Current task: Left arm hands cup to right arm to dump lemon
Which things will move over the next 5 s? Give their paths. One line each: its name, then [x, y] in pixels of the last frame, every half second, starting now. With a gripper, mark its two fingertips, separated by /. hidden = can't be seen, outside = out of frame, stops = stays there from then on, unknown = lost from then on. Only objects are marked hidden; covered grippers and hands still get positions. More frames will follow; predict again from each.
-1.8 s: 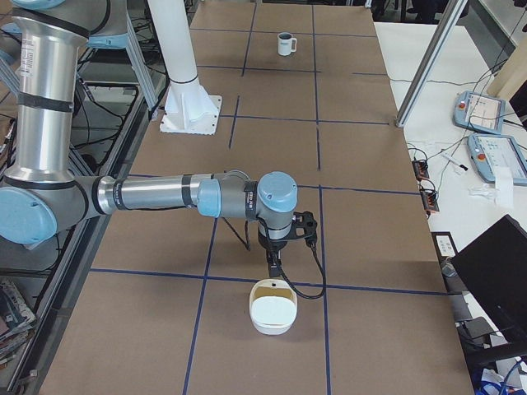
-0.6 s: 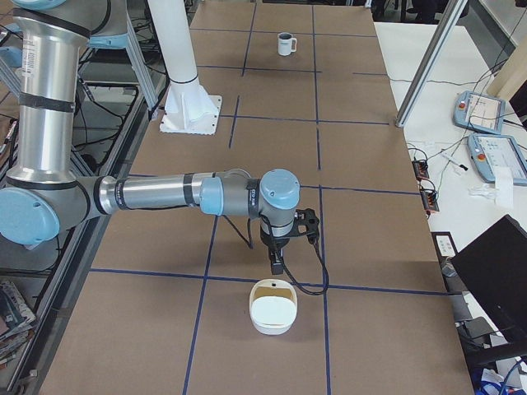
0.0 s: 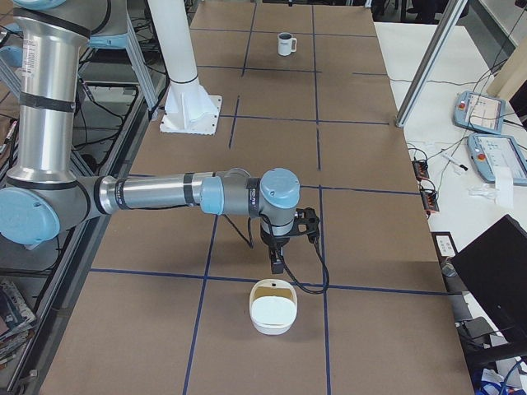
white mug: [286, 44] [286, 44] [286, 44] [286, 44] [286, 43] [286, 41] [297, 35] [301, 42] [304, 50] [306, 58] [306, 67]
robot's left gripper: [293, 4]/[290, 10] [288, 22]/[287, 29] [285, 30]/[284, 37] [284, 32]/[283, 40] [283, 37]/[283, 39] [285, 34]/[285, 35] [293, 28]/[293, 29] [301, 29]/[301, 29] [300, 38]/[301, 38] [299, 52]/[300, 53] [301, 63]/[301, 64]
robot's right gripper: [272, 241]/[275, 269] [272, 240]/[275, 269] [272, 241]/[275, 269] [271, 241]/[275, 269] [271, 241]/[275, 269] [273, 240]/[277, 268] [285, 226]/[293, 253] [298, 197]/[315, 217] [305, 165]/[325, 179] [311, 135]/[332, 144] [299, 104]/[316, 113]

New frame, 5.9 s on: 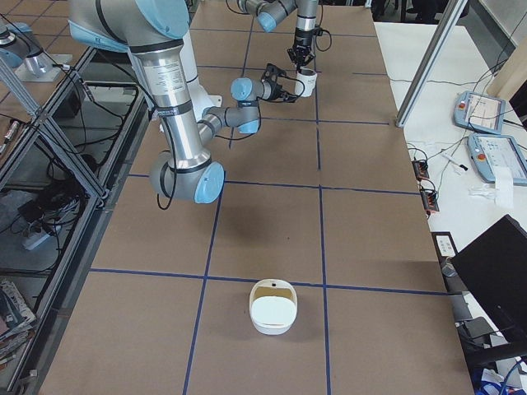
white mug: [306, 83] [301, 85] [296, 86] [293, 87] [291, 88] [289, 88] [291, 92] [299, 103] [306, 114] [309, 125] [301, 138]
robot's left gripper: [298, 75]/[299, 75] [291, 79]/[292, 79] [288, 80]/[289, 81] [283, 81]/[284, 81] [280, 81]/[280, 81] [278, 81]/[279, 81] [277, 74]/[288, 78] [282, 59]/[295, 65] [287, 54]/[290, 62] [294, 45]/[292, 54] [294, 43]/[292, 52]
robot's right gripper: [282, 88]/[297, 97] [282, 88]/[296, 97] [282, 88]/[296, 97] [282, 88]/[296, 97] [282, 88]/[296, 97] [282, 88]/[296, 96] [282, 90]/[295, 98] [285, 93]/[297, 101] [298, 112]/[309, 121] [305, 125]/[315, 138] [294, 137]/[303, 152]

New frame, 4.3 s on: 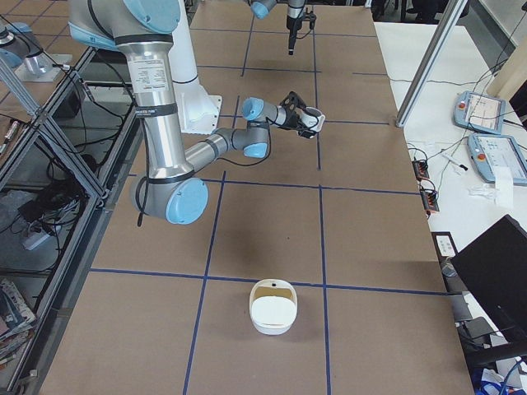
white mug: [311, 121] [306, 131] [289, 156] [277, 187] [267, 220] [262, 244] [273, 244] [283, 243] [288, 244] [286, 247] [284, 249]
robot's right gripper: [305, 121]/[314, 133] [300, 132]/[309, 146] [283, 154]/[292, 171] [266, 199]/[274, 221] [255, 226]/[259, 252] [265, 226]/[265, 251] [280, 226]/[277, 247] [295, 231]/[288, 244] [297, 232]/[289, 236] [295, 240]/[287, 237] [292, 246]/[285, 237]

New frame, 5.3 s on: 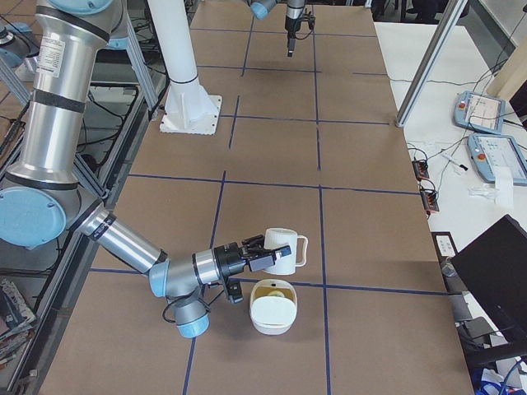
white mug: [282, 251] [282, 252] [281, 251] [280, 249] [279, 247] [284, 241] [290, 233] [304, 219] [331, 188] [350, 154] [339, 129]
robot's right gripper: [292, 248]/[284, 238] [292, 250]/[284, 239] [292, 243]/[285, 240] [288, 235]/[284, 244] [284, 229]/[282, 249] [280, 227]/[283, 254] [283, 227]/[291, 254] [293, 216]/[307, 238] [323, 187]/[339, 205] [339, 154]/[355, 168] [331, 130]/[343, 141]

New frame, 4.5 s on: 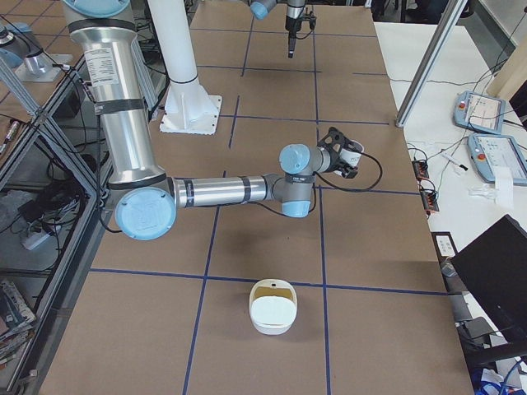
white mug: [351, 156] [340, 131] [329, 106] [318, 97] [307, 92] [304, 91] stops
robot's left gripper: [290, 51]/[290, 59] [290, 53]/[291, 61] [294, 58]/[299, 65] [296, 61]/[303, 68] [299, 65]/[307, 71] [298, 73]/[305, 79] [296, 77]/[304, 83] [297, 80]/[302, 85] [296, 83]/[299, 86] stops
robot's right gripper: [340, 156]/[356, 170] [331, 132]/[344, 143] [323, 106]/[334, 115] [313, 92]/[322, 101] [303, 91]/[311, 100] stops

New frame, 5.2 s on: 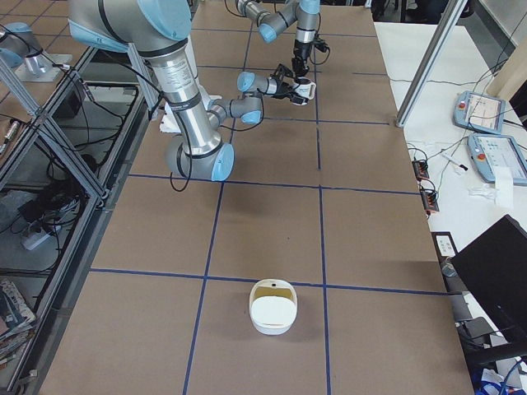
white mug: [303, 91] [303, 91] [304, 90] [307, 90] [310, 87] [314, 67] [316, 49] [302, 36] [295, 32] [293, 33] [293, 36]
robot's left gripper: [297, 85]/[297, 85] [297, 85]/[297, 86] [297, 85]/[297, 86] [297, 86]/[298, 86] [306, 82]/[306, 82] [318, 65]/[318, 65] [312, 41]/[313, 42] [300, 29]/[300, 29] [292, 26]/[292, 27] [290, 28]/[291, 28] [292, 31]/[292, 32]
robot's right gripper: [298, 91]/[308, 100] [298, 92]/[307, 101] [297, 92]/[306, 102] [297, 92]/[306, 101] [297, 92]/[306, 101] [297, 91]/[306, 100] [302, 88]/[311, 97] [318, 100]/[328, 112] [331, 119]/[340, 133] [333, 140]/[345, 156] [323, 159]/[335, 177]

